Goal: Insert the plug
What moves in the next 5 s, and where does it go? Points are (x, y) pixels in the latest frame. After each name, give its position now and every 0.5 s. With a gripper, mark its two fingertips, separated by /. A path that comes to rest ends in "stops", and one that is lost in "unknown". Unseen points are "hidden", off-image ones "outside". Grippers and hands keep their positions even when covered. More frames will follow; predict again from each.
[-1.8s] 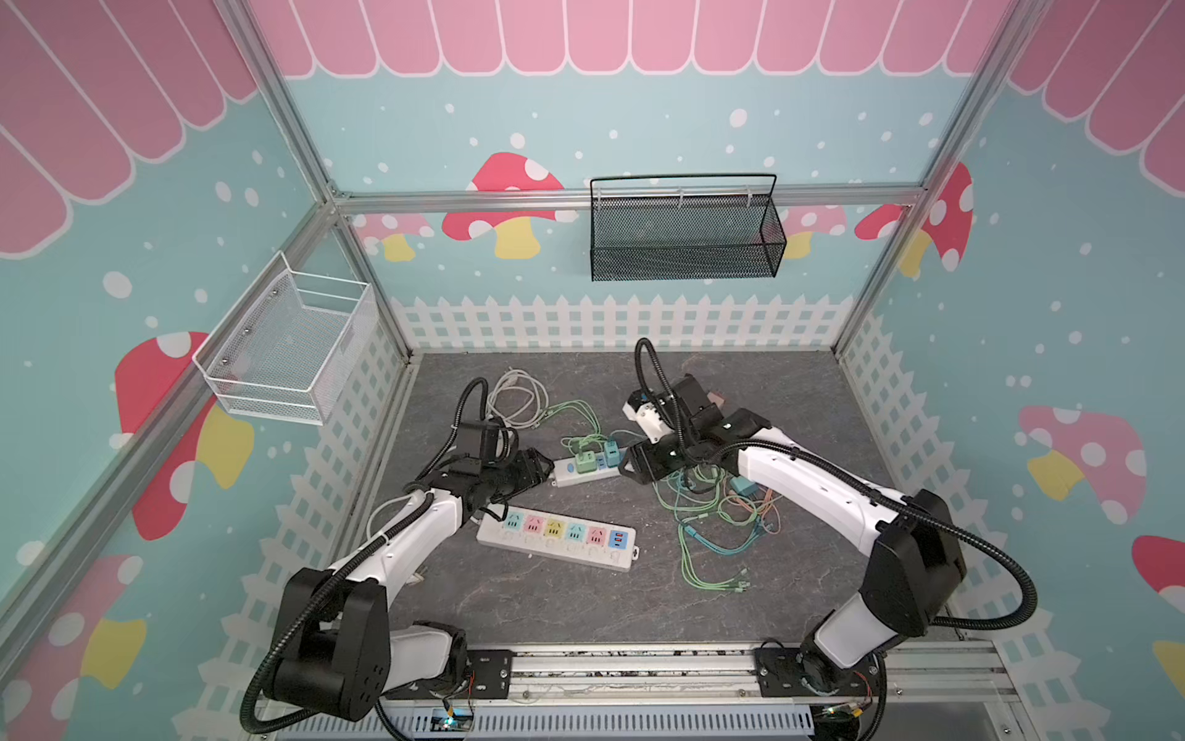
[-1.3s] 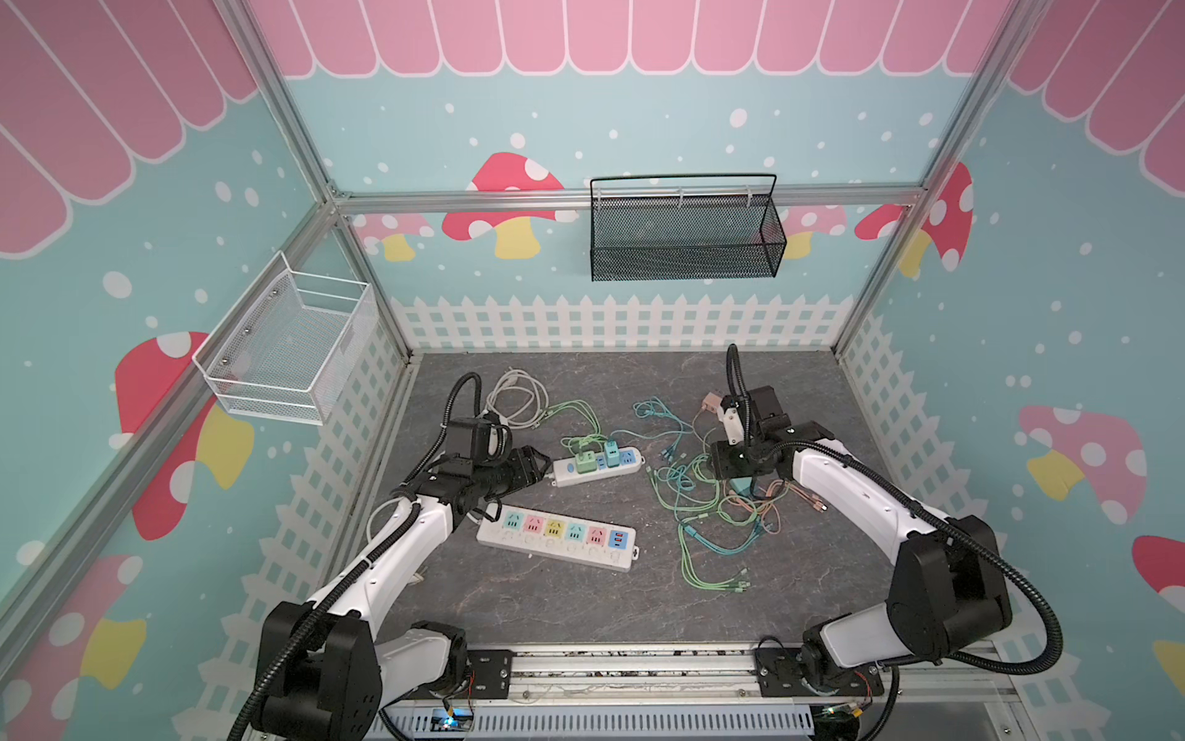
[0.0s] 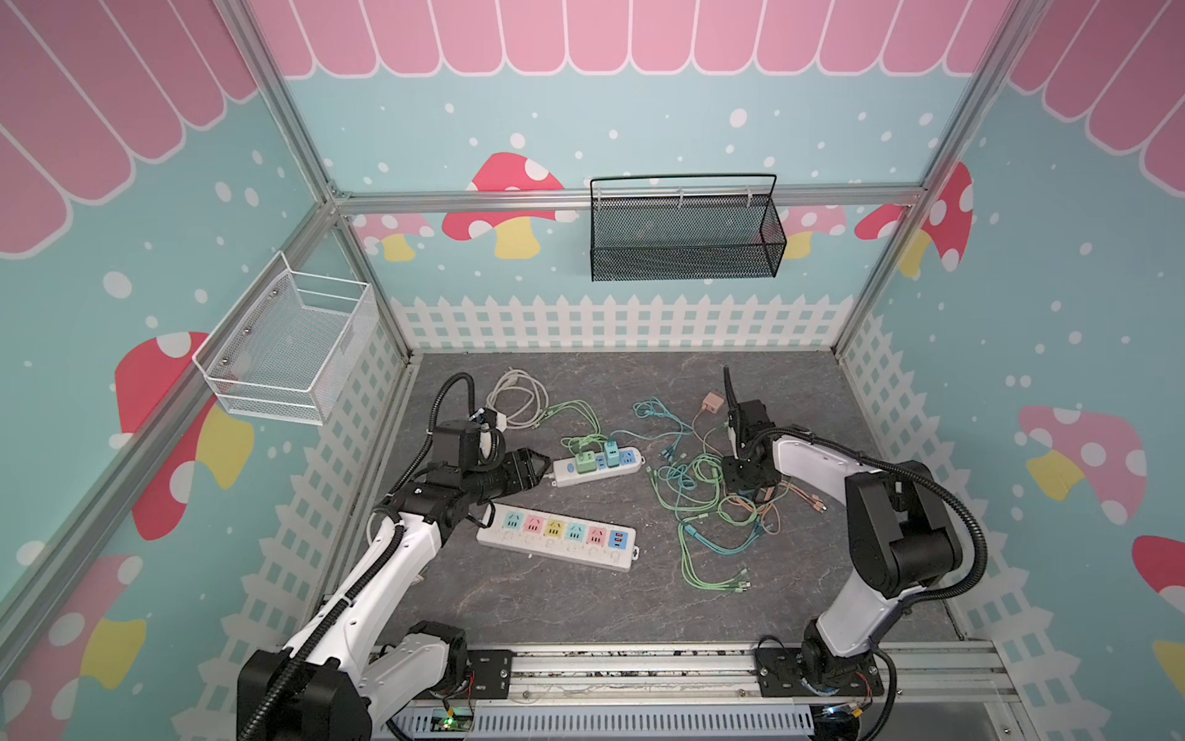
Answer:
teal plug with cable: (744, 487) (743, 484) (733, 419) (733, 353) (723, 355) (701, 407) (683, 417) (679, 415) (679, 414) (672, 410) (657, 410)
robot's left gripper: (523, 470)/(548, 462) (523, 469)/(548, 461) (524, 469)/(549, 462) (527, 469)/(552, 462) (536, 471)/(560, 465) (593, 455)/(616, 458) (650, 439)/(677, 449) (667, 426)/(691, 433) (669, 420)/(688, 424) (674, 420)/(683, 423) (652, 423)/(660, 424)
robot's right gripper: (729, 483)/(752, 480) (732, 479)/(750, 476) (732, 423)/(751, 420) (729, 349)/(749, 347) (718, 351)/(736, 349) (690, 416)/(703, 419) (674, 409)/(684, 413) (671, 407)/(681, 412) (669, 406)/(678, 410) (667, 407)/(678, 412) (677, 396)/(695, 395)

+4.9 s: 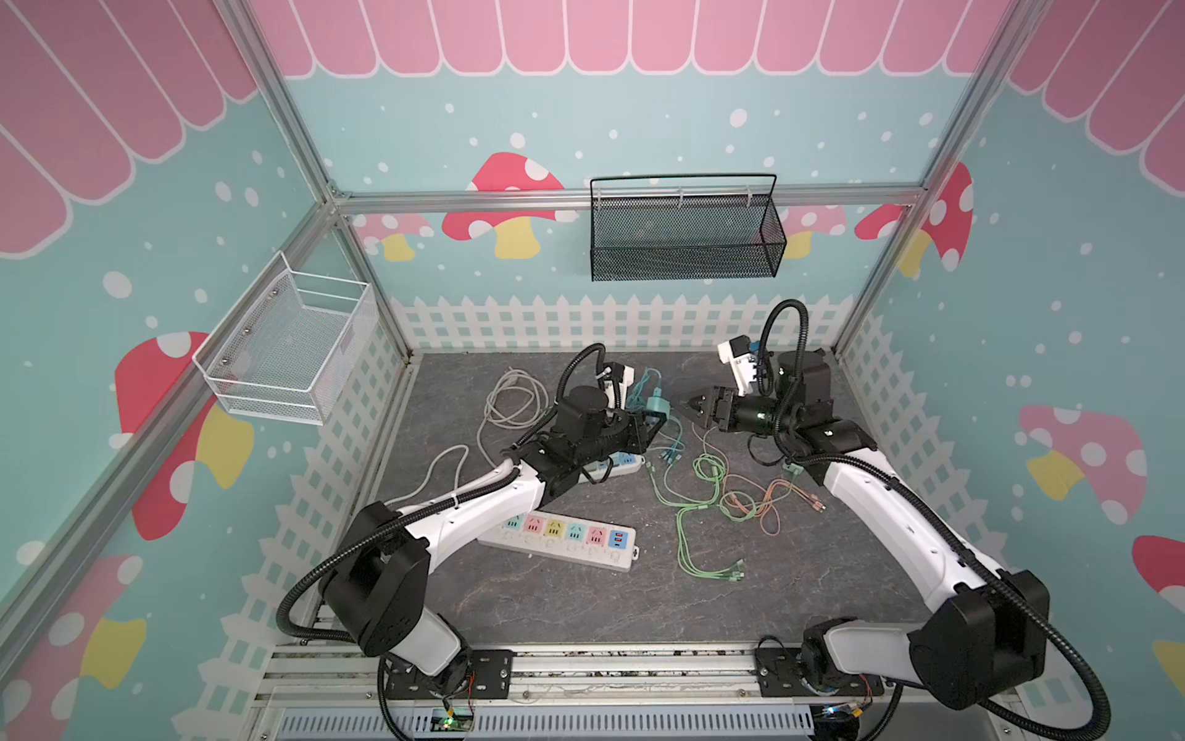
teal plug with cable: (657, 408) (656, 416) (658, 421) (662, 423) (666, 424) (667, 424) (665, 426) (660, 420) (655, 443) (643, 466) (634, 458)
robot's left gripper: (657, 417)/(665, 418) (651, 428)/(658, 430) (657, 433)/(662, 435) (666, 433)/(670, 436) (667, 436)/(670, 439) (668, 436)/(671, 439) (666, 439)/(669, 443) (628, 436)/(640, 444) (559, 476)/(578, 475) (542, 493)/(560, 487) (552, 472)/(567, 466)
robot's right gripper: (672, 400)/(689, 402) (677, 409)/(690, 400) (674, 429)/(676, 418) (675, 428)/(673, 418) (676, 427)/(673, 418) (676, 427)/(673, 421) (673, 429)/(671, 424) (664, 415)/(667, 409) (662, 446)/(667, 439) (641, 475)/(645, 466) (634, 466)/(638, 457)

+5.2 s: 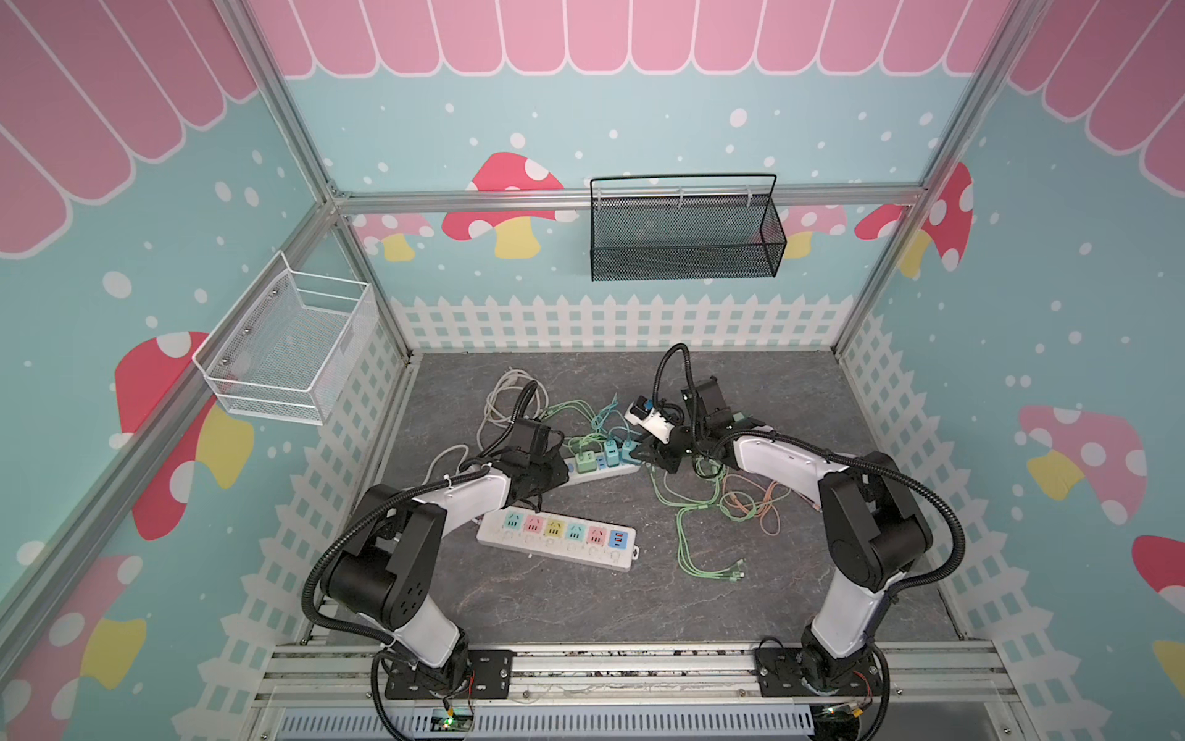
robot's left gripper: (553, 475)/(567, 468) (555, 464)/(563, 460) (558, 456)/(567, 453) stops

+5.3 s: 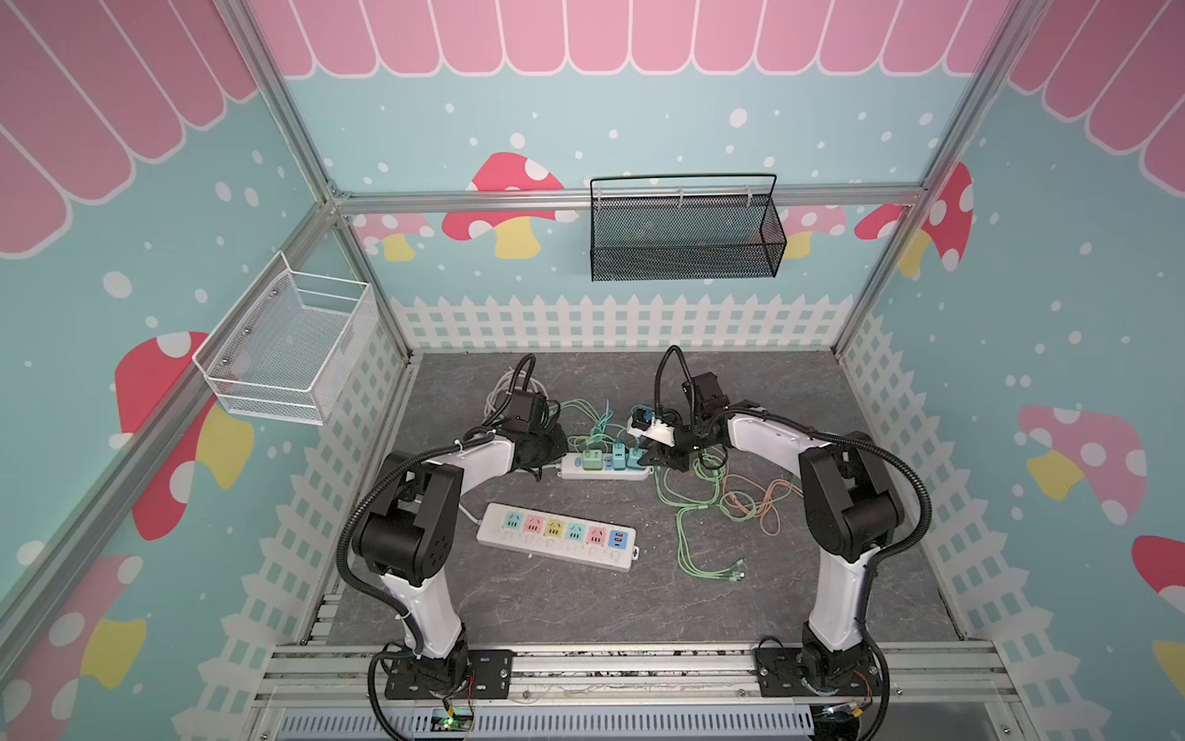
robot's left gripper: (558, 448)/(567, 444) (550, 441)/(559, 437) (534, 440)/(546, 435) (529, 445)/(543, 439) (526, 448)/(543, 440) (520, 447)/(544, 437) (516, 455)/(543, 444) stops
robot's right gripper: (640, 462)/(641, 452) (638, 462)/(639, 452) (635, 460)/(636, 450) (637, 461)/(641, 445) (640, 453)/(645, 431) (660, 423)/(673, 403) (715, 411)/(741, 408) (725, 411)/(750, 421) stops

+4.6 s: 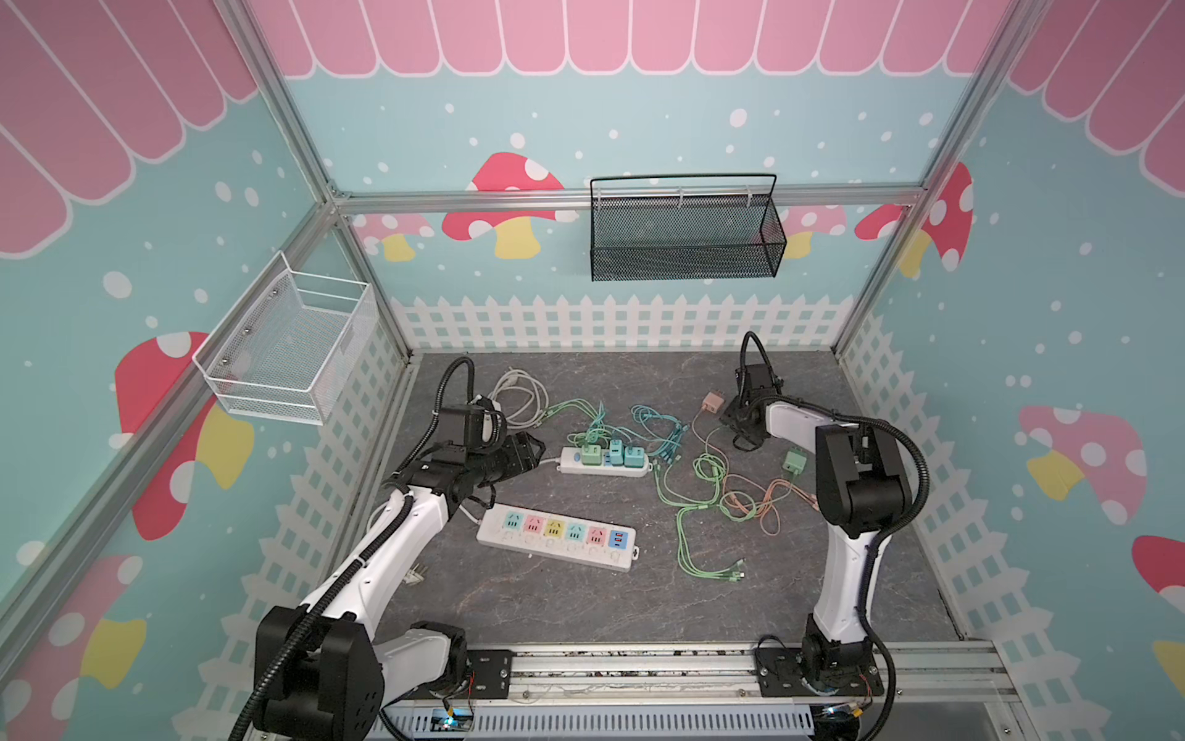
light green plug with cable: hidden hidden hidden hidden (675, 408) (635, 423) (629, 423) (627, 419) (624, 415) (615, 403) (605, 400)
robot's left gripper: (515, 459)/(543, 447) (515, 459)/(543, 448) (516, 460)/(544, 448) (527, 459)/(553, 447) (567, 425)/(587, 414) (600, 428)/(619, 420) (612, 429)/(623, 423) (618, 428)/(623, 424) (614, 415)/(618, 413) (604, 404)/(608, 403) (594, 403)/(597, 404)
robot's right gripper: (731, 417)/(750, 430) (732, 418)/(751, 428) (735, 419)/(751, 422) (713, 421)/(728, 419) (674, 420)/(685, 409) (636, 440)/(643, 424) (628, 440)/(633, 423) (626, 442)/(634, 417) (636, 434)/(652, 411) (628, 444)/(638, 429) (615, 422)/(619, 413)

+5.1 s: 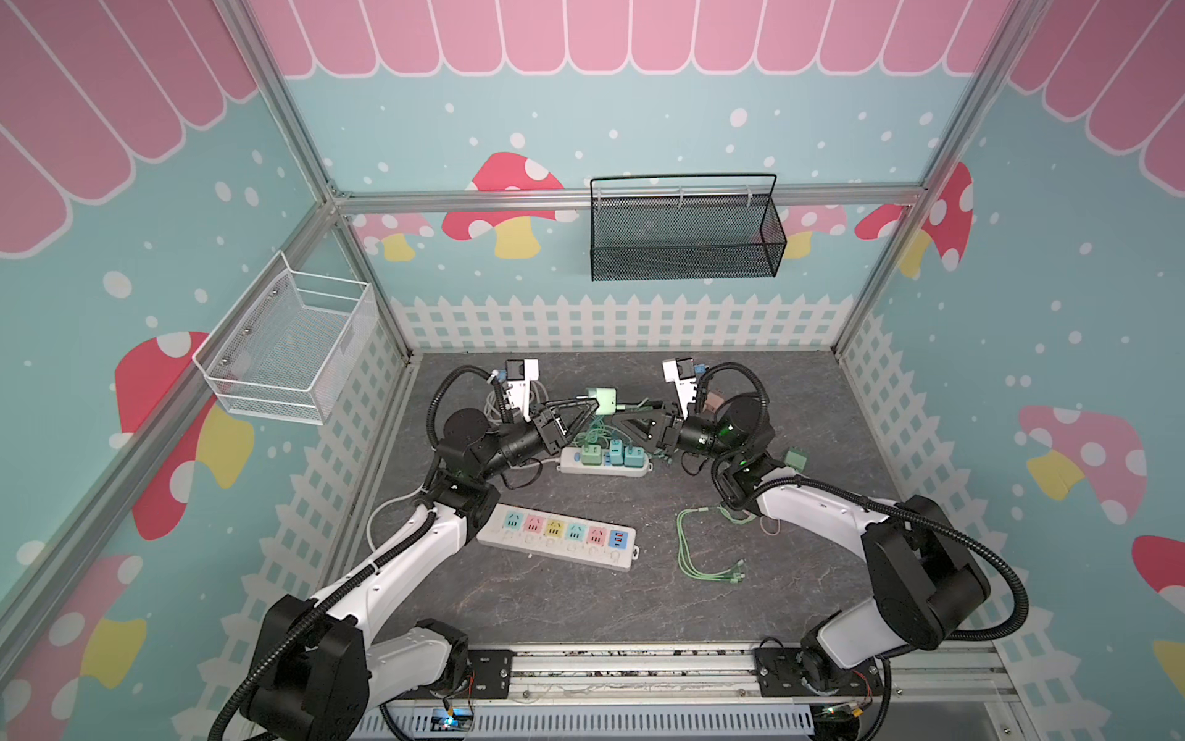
light green plug with cable: (604, 400) (605, 400) (600, 402) (594, 402) (602, 383) (629, 389) (620, 428) (583, 469) (549, 481) (534, 487) (529, 496)
robot's left gripper: (593, 403)/(597, 404) (596, 407)/(599, 409) (594, 413)/(597, 416) (570, 428)/(585, 435) (523, 459)/(545, 456) (481, 499)/(505, 485) (472, 523)/(496, 507) (467, 538)/(490, 521) (470, 539)/(488, 525) (475, 535)/(488, 523) (484, 527)/(494, 518)
robot's right gripper: (613, 417)/(616, 408) (606, 410)/(605, 403) (604, 408)/(603, 404) (599, 402)/(601, 397) (604, 385)/(609, 378) (631, 392)/(636, 381) (622, 434)/(626, 423) (580, 481)/(584, 471) (540, 491)/(544, 481) (522, 497)/(526, 488) (518, 503)/(523, 494)

